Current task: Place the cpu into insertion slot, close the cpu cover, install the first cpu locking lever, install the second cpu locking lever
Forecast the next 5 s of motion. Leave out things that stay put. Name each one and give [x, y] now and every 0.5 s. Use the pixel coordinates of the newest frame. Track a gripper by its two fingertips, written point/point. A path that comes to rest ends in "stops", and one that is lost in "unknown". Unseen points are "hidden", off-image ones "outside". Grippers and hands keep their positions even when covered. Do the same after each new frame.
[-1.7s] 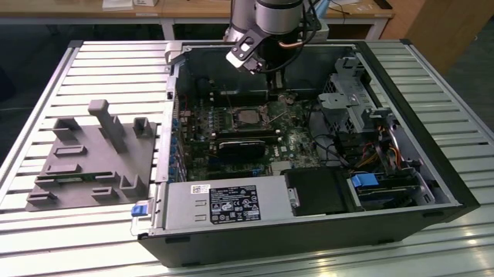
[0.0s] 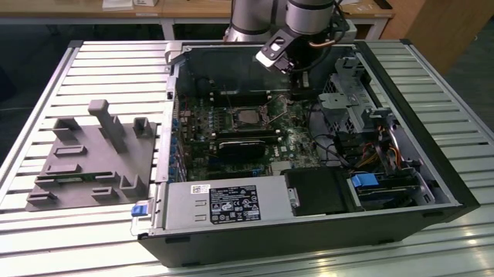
metal cpu cover: [274, 110] [274, 110] [274, 110] [274, 110] [274, 110] [272, 108] [271, 108] [269, 107] [265, 106] [258, 110] [249, 117]
gripper: [296, 99]/[296, 99] [296, 101]/[296, 101] [296, 103]/[296, 103] [295, 104]/[295, 104] [293, 104]/[293, 104] [288, 105]/[288, 105] [287, 105]/[287, 105] [281, 105]/[281, 105] [275, 105]/[275, 105] [271, 105]/[271, 105] [269, 105]/[269, 105]

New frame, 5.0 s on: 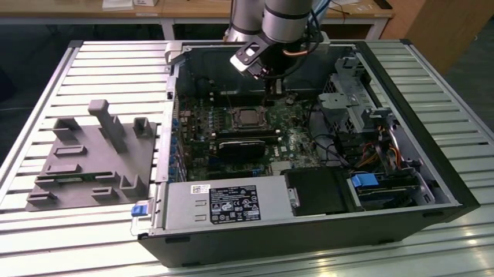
gripper: [269, 105]/[269, 105] [268, 105]/[268, 105] [264, 106]/[264, 106] [261, 107]/[261, 107] [257, 109]/[257, 109] [253, 111]/[253, 110] stops

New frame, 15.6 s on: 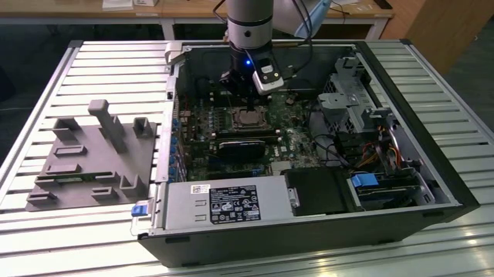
gripper: [252, 108]/[252, 108] [250, 109]/[250, 109] [245, 109]/[245, 109] [239, 109]/[239, 109] [233, 109]/[233, 109] [227, 109]/[227, 109] [224, 109]/[224, 109] [224, 106]/[224, 106] [224, 104]/[223, 104] [223, 100]/[222, 100] [222, 97]/[222, 97]

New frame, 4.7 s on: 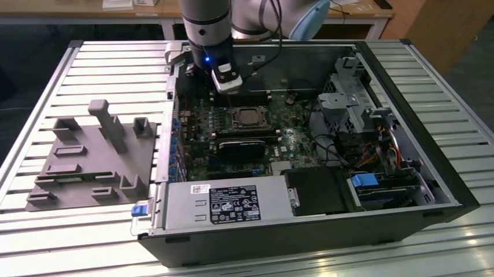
thin metal cpu locking lever: [229, 102] [229, 102] [229, 102] [230, 101] [232, 100] [239, 101] [244, 102] stops
gripper: [222, 99]/[222, 99] [221, 96]/[221, 96] [221, 93]/[221, 93] [222, 93]/[222, 93] [226, 93]/[226, 93] [233, 93]/[233, 93] [237, 93]/[237, 93] [238, 93]/[238, 93] [243, 92]/[243, 92] [246, 93]/[246, 93] [246, 95]/[246, 95]

